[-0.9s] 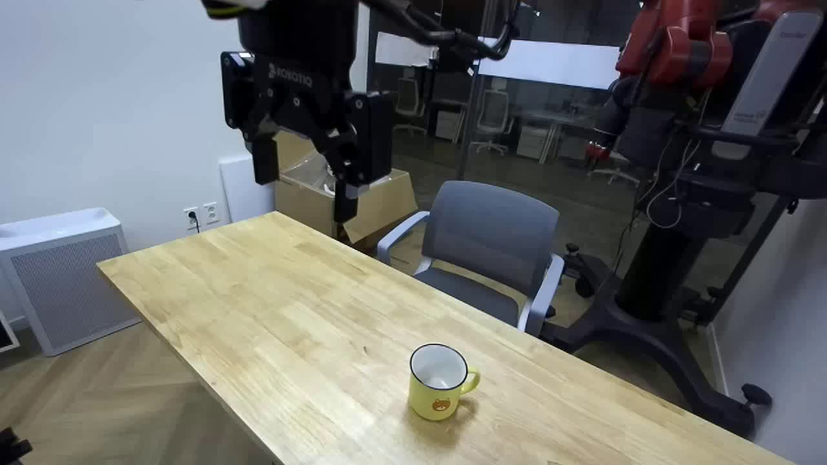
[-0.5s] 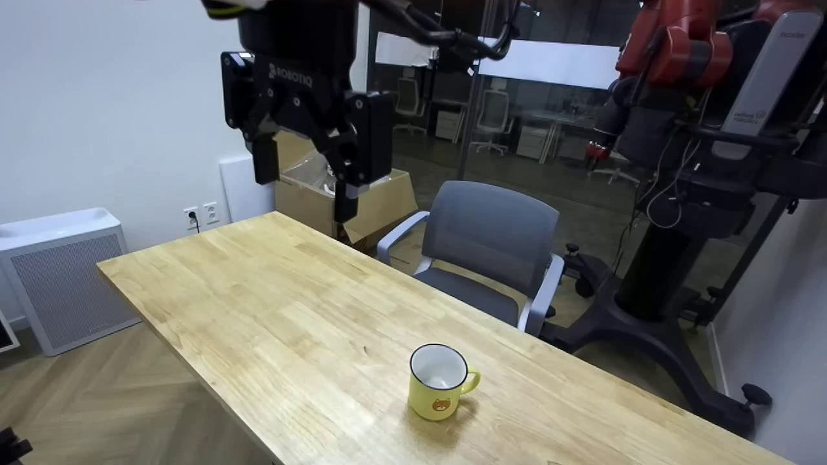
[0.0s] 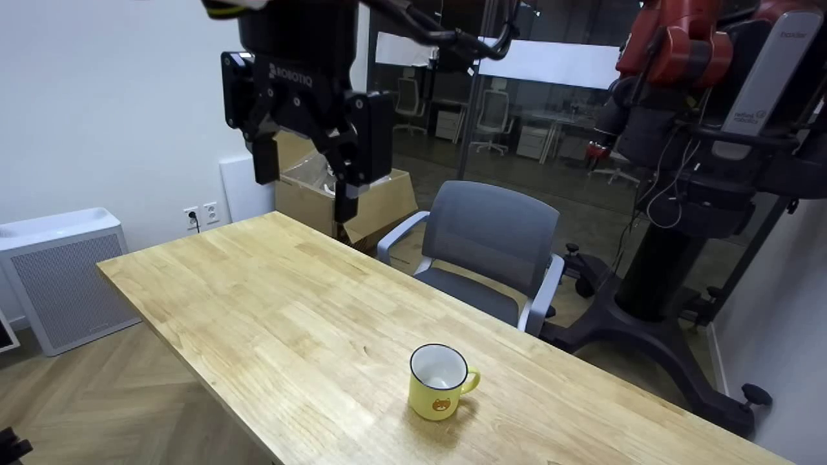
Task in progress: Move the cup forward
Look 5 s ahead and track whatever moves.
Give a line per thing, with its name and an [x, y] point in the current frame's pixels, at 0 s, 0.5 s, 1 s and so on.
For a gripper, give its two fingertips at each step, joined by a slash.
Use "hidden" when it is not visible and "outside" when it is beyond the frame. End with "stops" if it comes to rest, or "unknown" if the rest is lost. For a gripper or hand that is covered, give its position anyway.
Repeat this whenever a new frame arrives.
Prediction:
gripper: [343, 216]/[272, 180] [351, 213]/[281, 180] [407, 263]/[347, 240] [430, 288]/[377, 271] [428, 291]/[375, 273] [425, 325]/[377, 307] [432, 359]/[386, 340] [436, 360]/[390, 343] [428, 373]/[385, 356] [419, 374]/[400, 367] [414, 373]/[409, 371]

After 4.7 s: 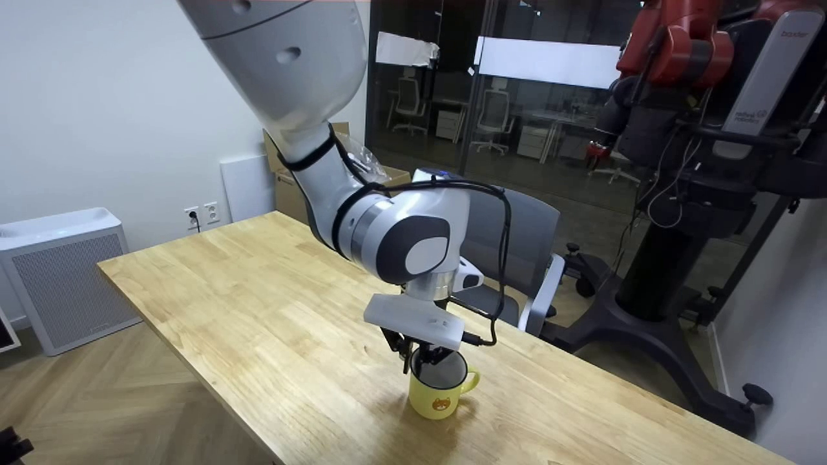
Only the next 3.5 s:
yellow mug: [442, 382] [438, 376] [435, 369] [427, 333] [424, 324] stops
gripper: [417, 373]/[405, 369] [414, 373]/[409, 371] [409, 366]/[405, 364] [403, 328]/[398, 327] [402, 320]/[398, 319] [405, 318]/[401, 317] [410, 317]/[398, 315] [423, 306]/[391, 299]

